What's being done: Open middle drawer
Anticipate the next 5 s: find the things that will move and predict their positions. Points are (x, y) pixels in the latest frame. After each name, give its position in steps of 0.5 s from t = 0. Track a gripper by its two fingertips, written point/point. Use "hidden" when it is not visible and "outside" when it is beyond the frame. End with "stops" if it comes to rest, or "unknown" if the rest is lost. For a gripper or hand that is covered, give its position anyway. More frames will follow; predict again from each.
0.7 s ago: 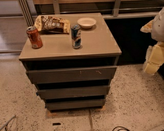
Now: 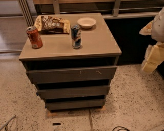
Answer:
robot gripper: (140, 33)/(142, 73) (126, 55)/(128, 77) (113, 78)/(114, 80) (112, 77)/(113, 80) (110, 84)/(110, 86) (105, 94)/(106, 96) (100, 102)/(100, 104) (95, 106)/(95, 110) (95, 102)/(94, 114) (95, 96)/(94, 116) (96, 89)/(94, 117)

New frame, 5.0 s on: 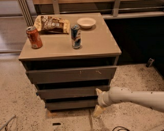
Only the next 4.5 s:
gray drawer: (74, 91) (74, 91) (74, 91) (74, 91) (74, 91) (74, 91) (74, 92) (74, 93) (74, 94) (74, 96)
robot gripper: (96, 89)/(94, 117) (96, 87)/(94, 114) (95, 85)/(93, 111) (95, 83)/(93, 109) (94, 84)/(93, 106) (94, 84)/(92, 106) (93, 85)/(92, 107) (93, 87)/(92, 109) (93, 90)/(92, 113) (92, 93)/(94, 117)

